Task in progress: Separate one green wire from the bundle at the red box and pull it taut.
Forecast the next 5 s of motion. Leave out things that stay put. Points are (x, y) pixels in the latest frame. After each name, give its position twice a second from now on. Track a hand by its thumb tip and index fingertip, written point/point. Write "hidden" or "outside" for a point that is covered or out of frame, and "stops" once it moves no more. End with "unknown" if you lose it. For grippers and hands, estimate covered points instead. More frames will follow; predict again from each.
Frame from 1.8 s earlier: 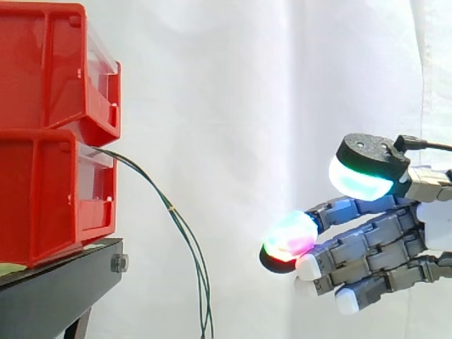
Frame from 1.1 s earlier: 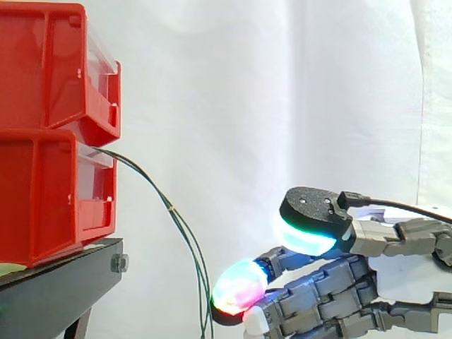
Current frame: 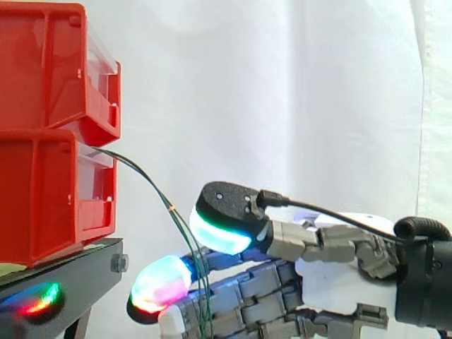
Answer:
green wire with yellow marker: (182, 220) (182, 220) (184, 220) (184, 220) (185, 220) (189, 219) (208, 207) (232, 187) (240, 180) (238, 183) (235, 187)
green wire: (179, 223) (179, 223) (180, 223) (182, 222) (183, 221) (187, 220) (204, 208) (225, 188) (231, 181) (230, 184) (228, 187)
green wire: (177, 223) (177, 223) (179, 223) (181, 222) (183, 222) (186, 220) (203, 209) (223, 188) (229, 181) (228, 184) (227, 187)
five-fingered robot hand: (201, 233)/(143, 282) (214, 204)/(165, 266) (210, 205)/(158, 260) (200, 200)/(152, 249) (190, 195)/(146, 238) (184, 184)/(142, 230) (188, 176)/(151, 212) (198, 161)/(170, 189) (203, 154)/(180, 183) (205, 159)/(182, 186) (206, 164)/(185, 190)

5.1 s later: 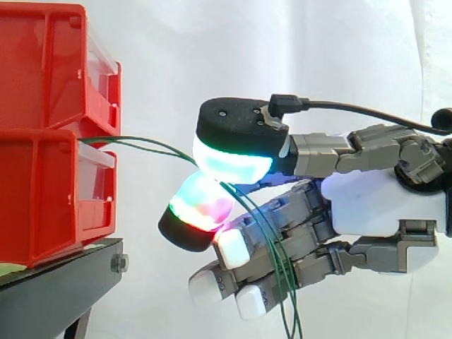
green wire with yellow marker: (234, 187) (237, 180) (248, 161) (248, 163) (252, 163) (257, 162) (249, 166) (253, 164) (284, 146) (292, 149) (287, 155)
green wire: (228, 188) (227, 182) (242, 168) (243, 170) (244, 170) (245, 169) (242, 168) (244, 166) (258, 145) (262, 136) (264, 136)
green wire: (227, 187) (228, 183) (238, 166) (236, 169) (237, 169) (238, 167) (235, 168) (236, 164) (252, 145) (257, 137) (260, 136)
five-fingered robot hand: (206, 165)/(185, 191) (208, 162)/(183, 178) (208, 136)/(187, 162) (211, 146)/(187, 163) (212, 131)/(189, 164) (212, 110)/(192, 165) (211, 135)/(192, 165) (216, 139)/(195, 162) (226, 102)/(210, 144) (230, 103)/(216, 137) (232, 112)/(218, 134)

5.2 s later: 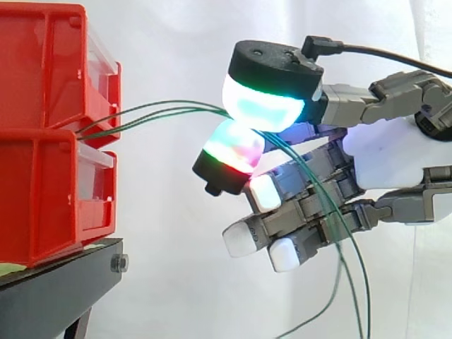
green wire with yellow marker: (286, 154) (304, 136) (302, 138) (301, 146) (299, 153) (301, 147) (303, 142) (302, 139) (304, 162) (305, 159) (306, 155)
green wire: (267, 136) (263, 129) (258, 127) (255, 126) (242, 139) (214, 172) (190, 198) (184, 201) stops
green wire: (262, 135) (248, 154) (248, 157) (247, 157) (246, 157) (245, 159) (237, 166) (205, 191) stops
five-fingered robot hand: (234, 111)/(220, 133) (237, 124)/(216, 123) (229, 85)/(216, 126) (228, 97)/(217, 127) (228, 103)/(217, 128) (227, 99)/(217, 128) (227, 95)/(216, 128) (230, 90)/(218, 128) (230, 107)/(219, 129) (233, 105)/(222, 126) (236, 103)/(225, 124)

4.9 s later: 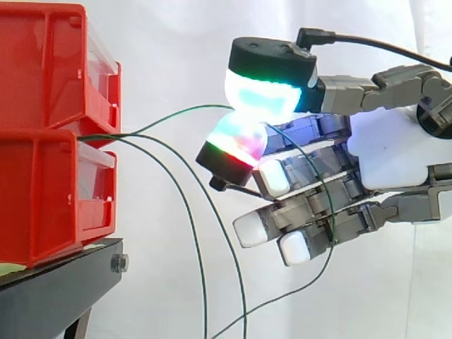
green wire with yellow marker: (307, 157) (304, 147) (302, 138) (301, 140) (296, 150) (269, 182) stops
green wire: (186, 202) (185, 202) (184, 202) (184, 203) (182, 204) (178, 207) stops
green wire: (206, 192) (206, 192) (206, 193) (204, 194) (202, 195) (192, 202) stops
five-fingered robot hand: (236, 103)/(225, 124) (235, 101)/(225, 124) (234, 100)/(225, 124) (234, 102)/(227, 125) (239, 118)/(232, 140) (255, 179)/(248, 197) stops

